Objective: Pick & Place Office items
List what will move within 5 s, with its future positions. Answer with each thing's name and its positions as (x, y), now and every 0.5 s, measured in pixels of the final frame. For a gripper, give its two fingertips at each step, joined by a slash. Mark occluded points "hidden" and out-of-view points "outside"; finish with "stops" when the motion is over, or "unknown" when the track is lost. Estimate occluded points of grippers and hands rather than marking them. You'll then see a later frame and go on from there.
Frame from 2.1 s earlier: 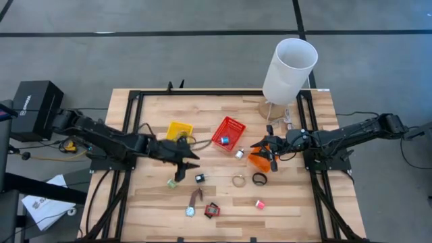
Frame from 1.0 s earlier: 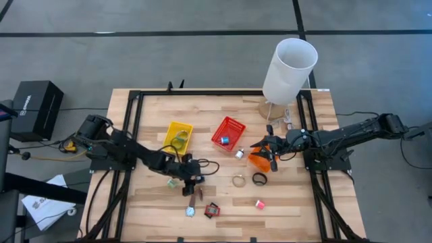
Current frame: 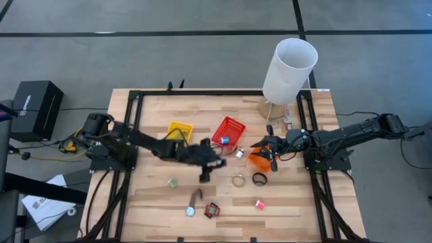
black thread spool: (220, 163) (222, 146) (223, 137) (228, 131) (232, 129) stops
robot's left gripper: (221, 159)/(221, 166) (223, 134)/(224, 139) (223, 136)/(224, 141) (222, 129)/(224, 136) (223, 130)/(225, 137) (226, 132)/(227, 139) (212, 141)/(212, 147) (209, 145)/(209, 150) (205, 148)/(205, 153) stops
robot's right gripper: (251, 153)/(250, 147) (251, 153)/(250, 147) (251, 153)/(250, 147) (251, 153)/(250, 147) (250, 153)/(250, 147) (249, 154)/(249, 149) (237, 172)/(235, 162) (218, 202)/(216, 191) (211, 220)/(210, 207) (212, 218)/(212, 206) (212, 217)/(212, 204)

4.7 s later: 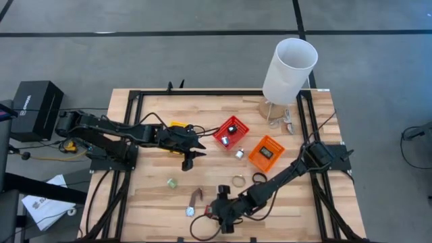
black digital clock: (211, 210) (212, 210) (212, 210) (211, 209) (211, 209) hidden hidden hidden hidden (208, 198) (208, 198)
robot's right gripper: (213, 218)/(212, 206) (213, 215)/(213, 203) (214, 216)/(214, 204) (214, 211)/(214, 202) (214, 210)/(214, 202) (225, 201)/(223, 193) (224, 197)/(224, 190) (218, 199)/(218, 191) (219, 199)/(219, 189) (220, 198)/(220, 190) (225, 199)/(225, 189)

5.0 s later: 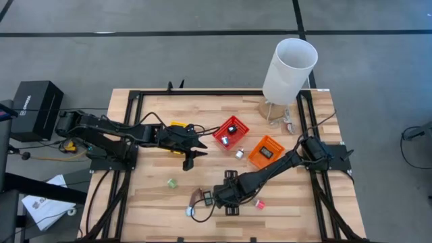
robot's left gripper: (207, 148)/(207, 153) (207, 148)/(207, 153) (207, 148)/(207, 153) (207, 148)/(207, 153) (207, 148)/(207, 153) (207, 148)/(207, 153) (208, 148)/(208, 153) (208, 148)/(208, 153) (208, 156)/(207, 161) (204, 184)/(204, 189) (201, 187)/(202, 196)
robot's right gripper: (225, 199)/(225, 189) (226, 198)/(226, 192) (225, 200)/(225, 190) (226, 198)/(226, 192) (238, 183)/(238, 177) (260, 167)/(260, 160) (268, 159)/(270, 154) (262, 159)/(264, 152) (259, 158)/(264, 149) (253, 159)/(257, 150) (251, 160)/(255, 151)

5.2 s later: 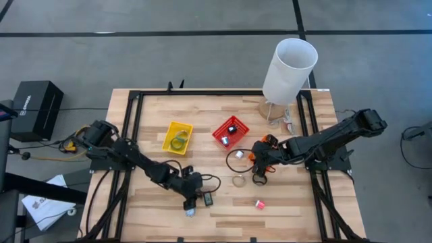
wristwatch with brown strap: (194, 202) (191, 201) (190, 193) (190, 162) (185, 134) (180, 127) hidden hidden hidden (178, 133) (178, 133)
robot's left gripper: (200, 187)/(201, 197) (196, 186)/(196, 194) (198, 188)/(198, 188) (200, 159)/(200, 159) (187, 125)/(187, 125) (180, 117)/(180, 117) (180, 124)/(181, 125) (175, 128)/(178, 131) (179, 134)/(182, 139) (180, 162)/(180, 169) (176, 179)/(174, 186)

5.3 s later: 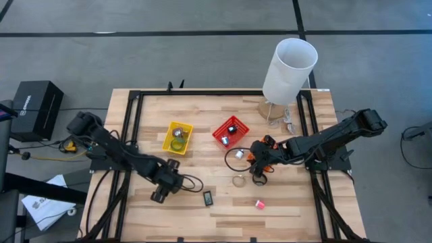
green thread spool: hidden hidden hidden hidden (219, 152) (226, 139) stops
robot's left gripper: (175, 180)/(171, 190) (174, 180)/(169, 190) (174, 182)/(171, 187) (201, 173)/(200, 179) (220, 148)/(220, 154) (228, 130)/(230, 135) (226, 128)/(228, 136) (226, 130)/(228, 139) (206, 138)/(207, 146) (190, 145)/(190, 152) (190, 145)/(191, 152)
robot's right gripper: (247, 160)/(251, 152) (247, 160)/(251, 152) (247, 160)/(251, 152) (247, 160)/(251, 152) (248, 162)/(251, 153) (241, 157)/(245, 148) (241, 157)/(245, 148) (241, 157)/(245, 148) (237, 161)/(240, 152) (231, 164)/(233, 154) (213, 181)/(215, 171)

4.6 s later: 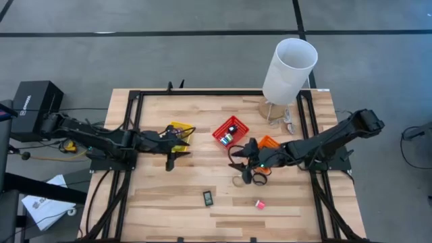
robot's right gripper: (229, 165)/(231, 156) (210, 184)/(213, 174) (208, 198)/(214, 190) (205, 204)/(213, 197) (204, 199)/(212, 193) (205, 199)/(213, 194) (206, 201)/(213, 194) (205, 196)/(211, 190) (207, 188)/(210, 183) (224, 180)/(226, 175) (246, 161)/(249, 155)

